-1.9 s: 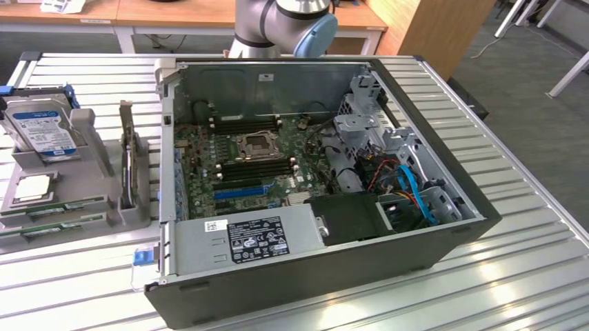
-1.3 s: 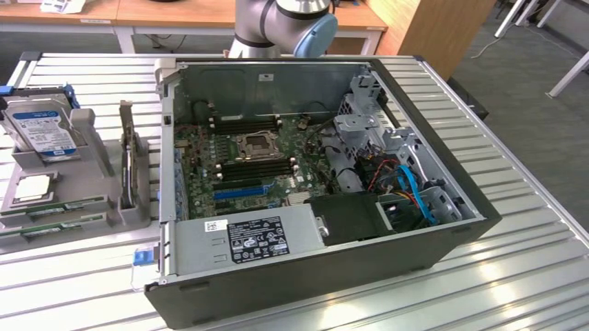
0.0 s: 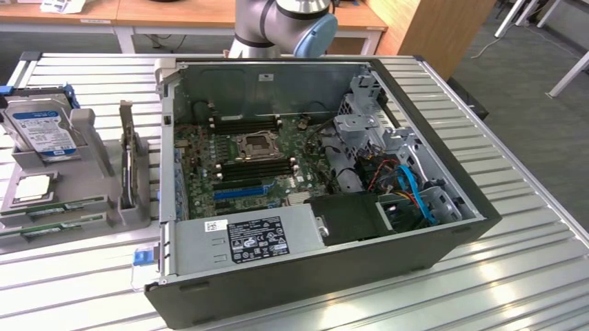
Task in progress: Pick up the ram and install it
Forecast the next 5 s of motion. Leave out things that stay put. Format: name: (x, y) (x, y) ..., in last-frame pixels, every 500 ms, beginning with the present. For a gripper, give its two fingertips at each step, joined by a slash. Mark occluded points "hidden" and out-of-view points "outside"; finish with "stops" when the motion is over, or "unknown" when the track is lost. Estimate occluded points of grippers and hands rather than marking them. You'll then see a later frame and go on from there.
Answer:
gripper: (2, 108)/outside (3, 109)/outside (4, 111)/outside (5, 111)/outside (5, 111)/outside (5, 112)/(1, 124) (8, 116)/(3, 128) (11, 120)/(6, 132) (14, 125)/(10, 137) (17, 130)/(13, 142) (20, 134)/(16, 146)

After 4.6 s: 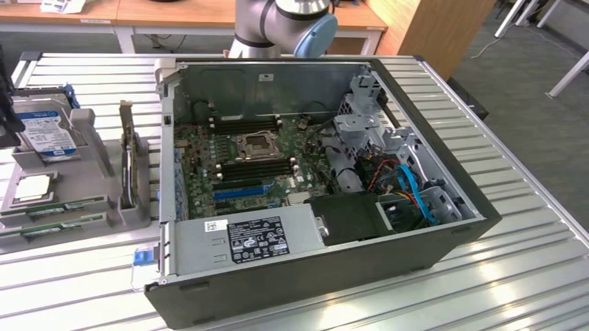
gripper: (18, 131)/(14, 143) (21, 135)/(17, 147) (23, 138)/(19, 150) (26, 142)/(22, 154) (28, 145)/(24, 157) (31, 149)/(27, 161) (33, 153)/(30, 165) (36, 157)/(32, 168) (38, 160)/(35, 172) (40, 164)/(37, 175) (42, 166)/(39, 178)

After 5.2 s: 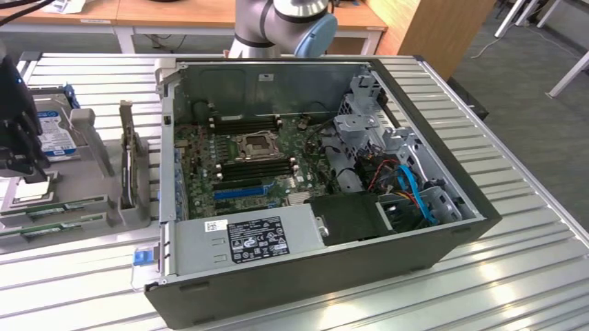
gripper: (43, 167)/(40, 179) (44, 170)/(42, 181) (46, 172)/(43, 183) (47, 174)/(45, 185) (49, 176)/(46, 187) (50, 178)/(47, 189) (51, 180)/(48, 191) (51, 180)/(49, 191) (51, 181)/(48, 192) (49, 183)/(47, 195) (47, 187)/(45, 198)

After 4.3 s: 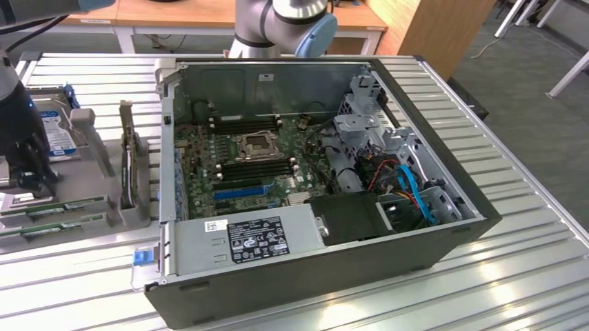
gripper: (50, 182)/(47, 194) (48, 185)/(46, 197) (46, 189)/(43, 201) (44, 194)/(41, 206) (42, 198)/(39, 210) (40, 201)/(37, 214) (39, 204)/(36, 217) (39, 204)/(36, 217) (40, 206)/(37, 218) (42, 208)/(39, 221) (44, 210)/(41, 223)

